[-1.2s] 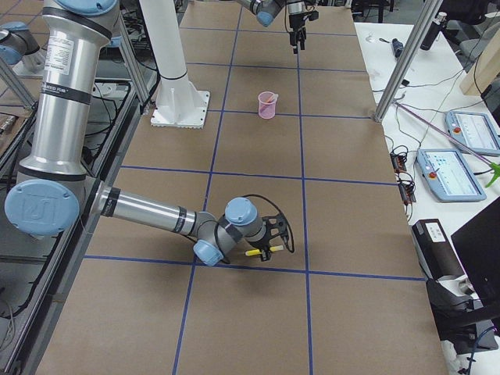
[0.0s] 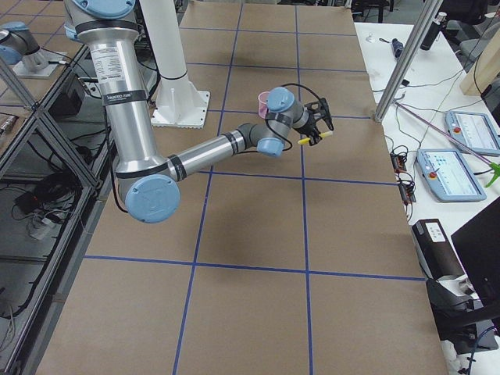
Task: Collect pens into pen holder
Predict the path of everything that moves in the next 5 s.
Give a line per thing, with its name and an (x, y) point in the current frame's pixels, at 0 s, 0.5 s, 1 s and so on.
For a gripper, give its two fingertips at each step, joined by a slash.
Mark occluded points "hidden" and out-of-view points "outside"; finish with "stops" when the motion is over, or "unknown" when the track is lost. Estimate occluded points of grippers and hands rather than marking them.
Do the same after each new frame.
yellow highlighter pen: (315, 138) (304, 119) (292, 101) (284, 92) (279, 92) (273, 92) (271, 97) (269, 102) stops
robot's left gripper: outside/(281, 0) outside outside outside outside outside outside outside outside outside outside
robot's right gripper: (319, 132)/(320, 136) (312, 105)/(312, 108) (295, 92)/(296, 95) (283, 86)/(283, 89) (280, 87)/(280, 90) (277, 89)/(277, 92) (275, 82)/(276, 94) (288, 87)/(288, 102) (309, 105)/(309, 120) (322, 127)/(326, 145) (315, 177)/(322, 199)

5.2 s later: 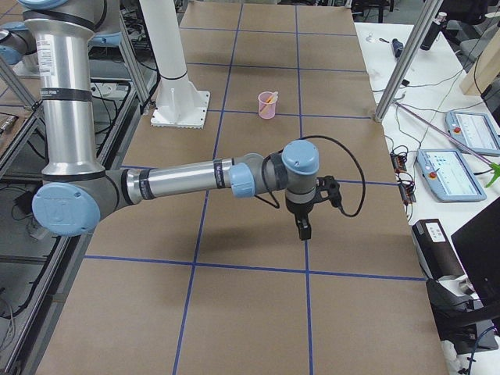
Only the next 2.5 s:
robot's right gripper: (296, 211)/(303, 236) (252, 256)/(253, 285) (246, 257)/(246, 287) (249, 256)/(249, 286) stops

